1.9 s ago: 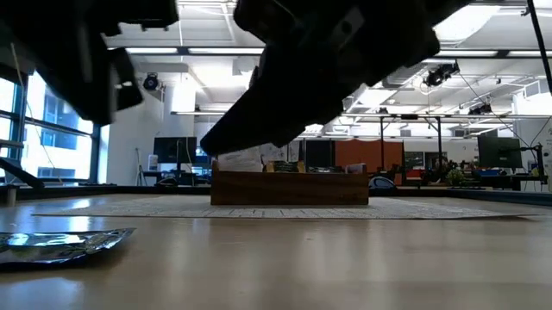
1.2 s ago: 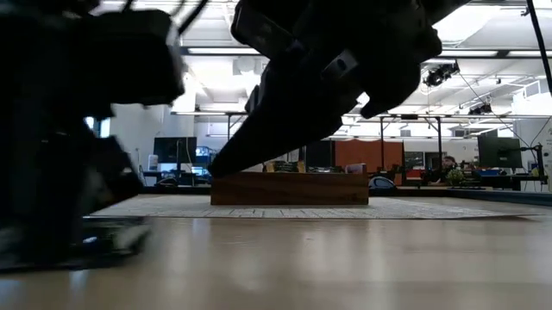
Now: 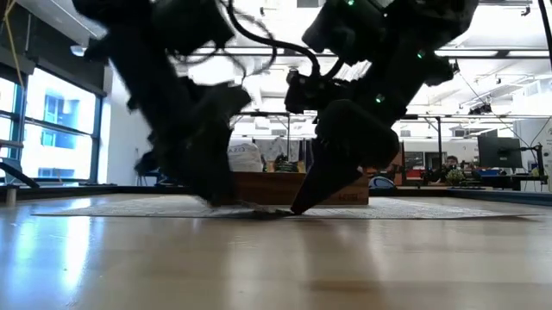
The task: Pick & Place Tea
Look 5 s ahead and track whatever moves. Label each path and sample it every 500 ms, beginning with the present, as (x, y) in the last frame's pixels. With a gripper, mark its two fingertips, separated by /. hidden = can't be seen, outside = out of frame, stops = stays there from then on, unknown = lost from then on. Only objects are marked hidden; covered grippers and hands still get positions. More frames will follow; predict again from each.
dark foil tea packet: (252, 210) (252, 201) (251, 197) (250, 192) (285, 156) (322, 130) (329, 146) (328, 161) (331, 167) stops
robot's left gripper: (221, 201)/(235, 195) (237, 202)/(252, 190) (251, 201)/(265, 186) (252, 201)/(265, 187) (264, 192)/(265, 191) (315, 105)/(315, 105) (341, 150)/(341, 150) (330, 151)/(330, 151) (328, 153)/(341, 152) (279, 108)/(292, 106) (151, 85)/(160, 78)
robot's right gripper: (297, 212)/(297, 212) (301, 220)/(301, 220) (296, 217)/(296, 217) (287, 207)/(287, 207) (292, 159)/(292, 159) (359, 73)/(359, 73) (366, 73)/(367, 72) stops

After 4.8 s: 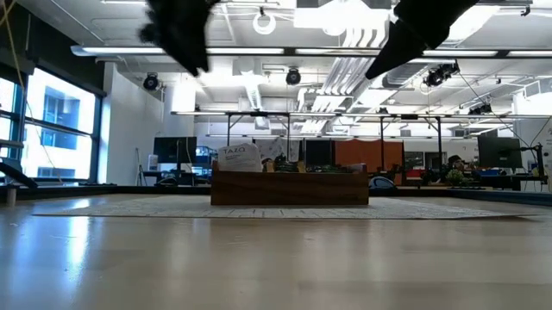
dark foil tea packet: hidden hidden (2, 213) (56, 211) (92, 212) (97, 212) stops
robot's left gripper: (203, 78)/(213, 74) (1, 138)/(11, 136) outside (70, 219)/(96, 202) (185, 109)/(200, 84) (190, 99)/(204, 75) (179, 110)/(191, 87) (171, 119)/(183, 98) (170, 119)/(182, 98) (170, 119)/(182, 98) (103, 166)/(112, 160)
robot's right gripper: (368, 78)/(368, 78) (367, 76)/(367, 76) (373, 71)/(373, 72) (371, 68)/(370, 69) (369, 66)/(368, 67) stops

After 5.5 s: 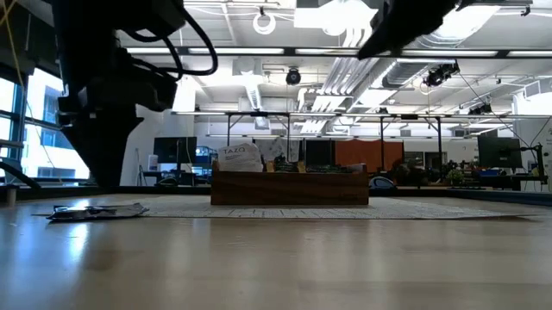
dark foil tea packet: (97, 212) (97, 212) (111, 215) (139, 220) (148, 222) (141, 222) (140, 222) (138, 222) (131, 222) (137, 220) (154, 217)
robot's left gripper: (105, 184)/(113, 185) (93, 192)/(97, 192) (91, 210)/(97, 211) (120, 209)/(143, 196) (78, 218)/(96, 218) (104, 207)/(122, 206) (80, 189)/(104, 181) (89, 228)/(115, 222) (123, 219)/(149, 210) (129, 234)/(142, 230) (139, 224)/(140, 224)
robot's right gripper: (361, 58)/(360, 59) (352, 18)/(351, 20) (247, 120)/(247, 120) (219, 153)/(219, 153) (271, 204)/(271, 204) (249, 188)/(249, 188) (201, 183)/(201, 183) (204, 214)/(204, 214) (187, 224)/(187, 224) (190, 231)/(190, 231) (192, 198)/(192, 198)

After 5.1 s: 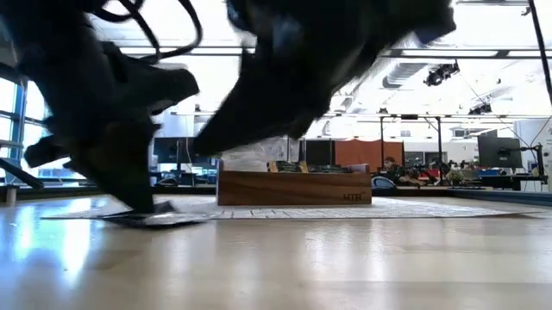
dark foil tea packet: (157, 216) (263, 167) (334, 133) (330, 162) (329, 166) (329, 168) stops
dark foil tea packet: hidden hidden hidden hidden hidden hidden hidden hidden (22, 239) (214, 226) (287, 221)
robot's left gripper: (150, 212)/(150, 212) (256, 121)/(256, 121) (321, 126)/(321, 126) (328, 144)/(328, 144) (322, 144)/(334, 143) (258, 43)/(270, 41) outside outside outside (236, 201)/(257, 190) (273, 187)/(290, 178)
robot's right gripper: (196, 157)/(196, 157) (364, 51)/(364, 51) (410, 91)/(410, 91) (409, 87)/(409, 87) (405, 78)/(405, 78) (404, 98)/(404, 98) (358, 63)/(357, 63) (308, 66)/(308, 67) (305, 63)/(305, 63) (306, 65)/(306, 66) (354, 169)/(354, 169)

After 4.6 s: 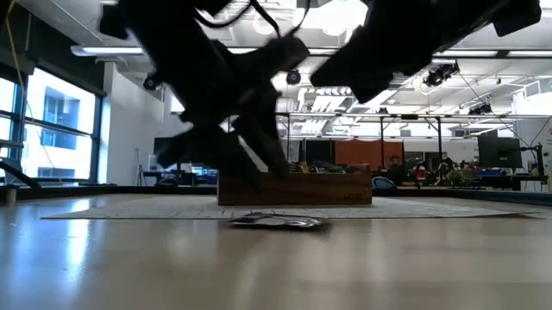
dark foil tea packet: (278, 221) (290, 220) (273, 217) (266, 216) (263, 216) (260, 210) (260, 214) (258, 217) (254, 205) (252, 206) (284, 186)
robot's left gripper: (264, 188)/(284, 176) (272, 190)/(289, 181) (270, 191)/(287, 181) (268, 190)/(285, 182) (255, 218)/(273, 212) (254, 215)/(273, 206) (254, 207)/(275, 198) (265, 199)/(286, 188) (251, 204)/(271, 197) (241, 212)/(261, 203) (251, 208)/(252, 207)
robot's right gripper: (311, 72)/(311, 73) (349, 179)/(349, 179) (314, 210)/(314, 210) (318, 179)/(318, 180) (309, 206)/(309, 206) (309, 220)/(309, 220) (302, 153)/(302, 153) (304, 204)/(304, 204) (292, 208)/(292, 208) (307, 227)/(307, 227) (302, 216)/(302, 216)

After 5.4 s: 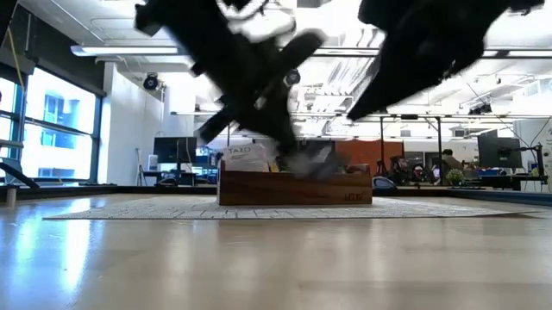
dark foil tea packet: (316, 164) (330, 153) (342, 148) (343, 166) (343, 185) (340, 186) (340, 186) (339, 186) (336, 187) (337, 188) (339, 190)
robot's left gripper: (297, 156)/(297, 156) (320, 132)/(320, 132) (327, 149)/(327, 149) (326, 153)/(334, 152) (329, 156)/(339, 153) (341, 149)/(349, 146) (327, 153)/(334, 151) (326, 162)/(333, 161) (328, 169)/(338, 168) (326, 170)/(341, 168) (334, 182)/(349, 178)
robot's right gripper: (346, 128)/(346, 128) (396, 41)/(396, 41) (401, 52)/(401, 52) (401, 51)/(401, 52) (402, 52)/(402, 52) (385, 118)/(385, 118) (365, 190)/(365, 190) (361, 198)/(361, 198) (358, 208)/(358, 208) stops

